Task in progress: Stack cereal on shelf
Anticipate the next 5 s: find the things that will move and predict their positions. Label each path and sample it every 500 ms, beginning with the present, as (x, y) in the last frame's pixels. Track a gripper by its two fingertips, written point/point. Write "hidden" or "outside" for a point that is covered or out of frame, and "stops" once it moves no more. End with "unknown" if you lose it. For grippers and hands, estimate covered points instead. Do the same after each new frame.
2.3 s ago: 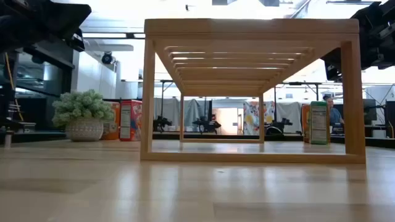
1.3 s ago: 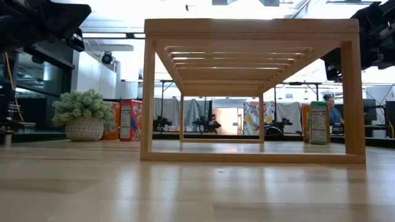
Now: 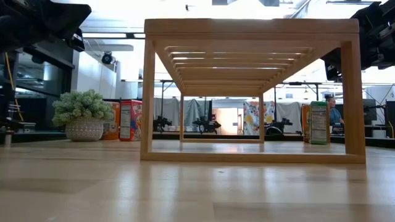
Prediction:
robot's right gripper: (309, 55)/(309, 55) (309, 55)/(309, 55) (309, 55)/(309, 55) (309, 55)/(309, 55) (313, 6)/(313, 6) (284, 35)/(288, 39) (301, 74)/(325, 76) (303, 97)/(328, 96) (308, 112)/(333, 109) (304, 118)/(328, 115) (307, 116)/(323, 115)

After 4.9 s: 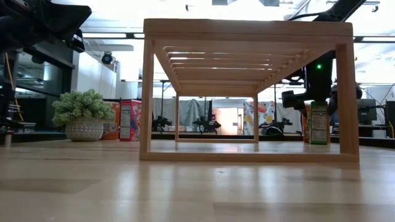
green cereal box: (319, 123) (313, 111) hidden hidden hidden hidden hidden hidden hidden hidden hidden
robot's right gripper: (305, 117)/(325, 115) (308, 111)/(317, 110) (281, 57)/(289, 58) (249, 48)/(257, 48) (250, 59)/(258, 59) (249, 60)/(258, 60) (249, 60)/(257, 60) (249, 60)/(257, 60) (247, 61)/(259, 60) (242, 55)/(258, 55) (238, 45)/(254, 45)

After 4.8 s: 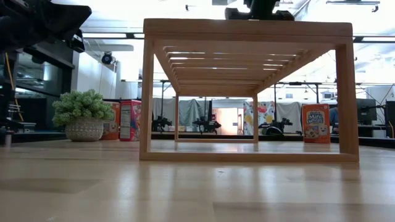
robot's right gripper: (239, 48)/(255, 48) (240, 44)/(256, 43) (241, 32)/(256, 31) outside outside outside outside outside outside outside outside

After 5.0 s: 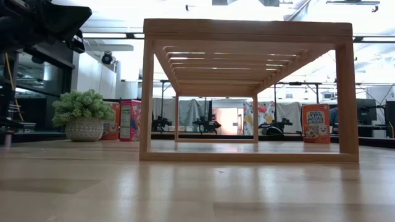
green cereal box: hidden hidden hidden hidden hidden hidden (235, 9) (241, 32) hidden hidden hidden
robot's right gripper: outside outside outside outside outside outside (240, 2)/(245, 6) (238, 30)/(245, 32) (239, 40)/(246, 42) stops

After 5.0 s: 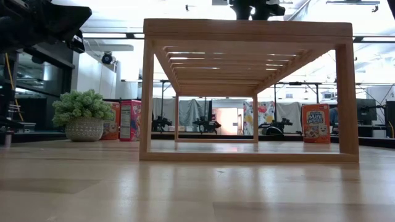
robot's right gripper: (238, 42)/(247, 44) (228, 39)/(241, 43) (226, 29)/(238, 33) (245, 13)/(249, 16) (245, 53)/(245, 53) (233, 55)/(233, 55) (227, 51)/(227, 51) (219, 44)/(219, 44) (235, 56)/(235, 56) (233, 55)/(233, 55) (238, 46)/(238, 46)

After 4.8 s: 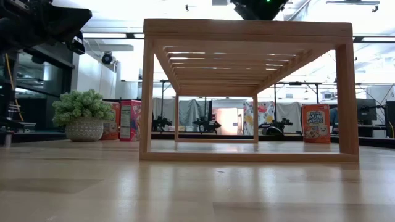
red cereal box: (132, 120) (132, 120) (132, 120) (132, 120) (132, 120) (132, 120) (133, 120) (134, 120) (143, 75) (174, 20) (227, 6)
robot's left gripper: (92, 15)/(92, 15) (92, 15)/(92, 15) (91, 9)/(91, 9) (96, 7)/(96, 6) (133, 50)/(142, 46) (133, 91)/(147, 91) (131, 108)/(146, 108) (131, 114)/(144, 114) (139, 90)/(145, 88) (163, 10)/(167, 2) outside
robot's right gripper: (230, 54)/(230, 54) (271, 33)/(271, 33) (300, 49)/(300, 49) (295, 32)/(295, 32) (290, 37)/(290, 37) (289, 40)/(289, 40) stops

